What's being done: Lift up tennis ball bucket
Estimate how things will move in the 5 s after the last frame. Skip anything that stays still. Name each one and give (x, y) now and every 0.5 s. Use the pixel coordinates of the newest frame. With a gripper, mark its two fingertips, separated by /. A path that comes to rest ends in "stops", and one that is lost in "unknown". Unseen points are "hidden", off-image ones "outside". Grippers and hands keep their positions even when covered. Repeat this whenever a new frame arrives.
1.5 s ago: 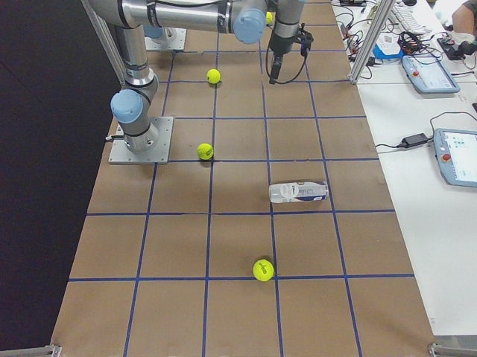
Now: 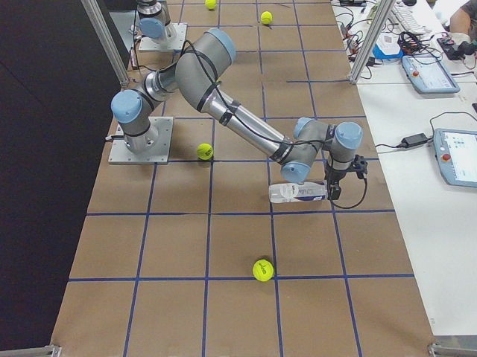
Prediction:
clear tennis ball can with white label: (298, 192) (297, 191) (295, 179) (291, 140) (286, 102) (280, 80) (272, 73) stops
robot's left gripper: outside outside outside outside outside outside outside outside outside (265, 13)/(267, 18) (270, 45)/(273, 45)
robot's right gripper: (326, 180)/(329, 199) (320, 180)/(323, 199) (321, 175)/(324, 190) (314, 116)/(323, 127) (292, 78)/(305, 85) (273, 57)/(286, 59) (266, 55)/(280, 56) (273, 52)/(290, 55) (280, 64)/(296, 75) (260, 52)/(273, 67) (250, 53)/(255, 69)

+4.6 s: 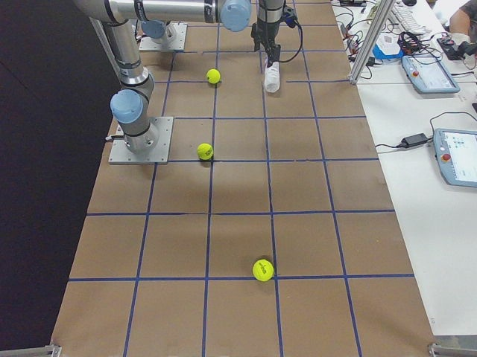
clear tennis ball can with white label: (271, 73) (271, 73) (272, 72) (274, 70) (277, 62) (282, 48) (285, 48) (287, 47) stops
robot's left gripper: (267, 22)/(269, 25) (271, 50)/(273, 49) (271, 59)/(272, 56) (271, 60)/(272, 57) (276, 46)/(276, 45) (281, 23)/(281, 23) (290, 15)/(290, 16) (290, 29)/(290, 30) (289, 36)/(289, 36) (288, 38)/(288, 39) (290, 36)/(288, 41)
robot's right gripper: (256, 51)/(267, 66) (250, 54)/(254, 70) (257, 58)/(260, 74) (262, 61)/(265, 77) (261, 67)/(264, 82) (264, 65)/(268, 79) (265, 66)/(270, 80) (265, 69)/(269, 83) stops

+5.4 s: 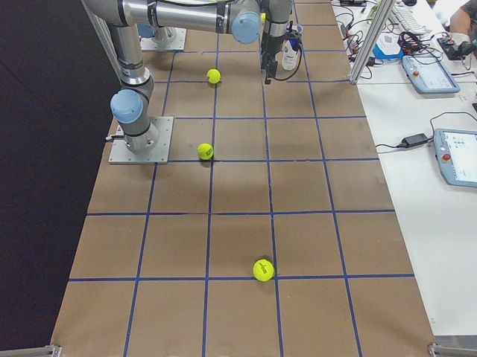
robot's left gripper: (287, 15)/(284, 27) outside/(267, 9) outside outside outside outside outside outside stops
robot's right gripper: (264, 70)/(267, 84) (262, 69)/(266, 83) (262, 70)/(266, 84) (263, 69)/(267, 83) (266, 60)/(269, 75) (270, 62)/(271, 77) stops

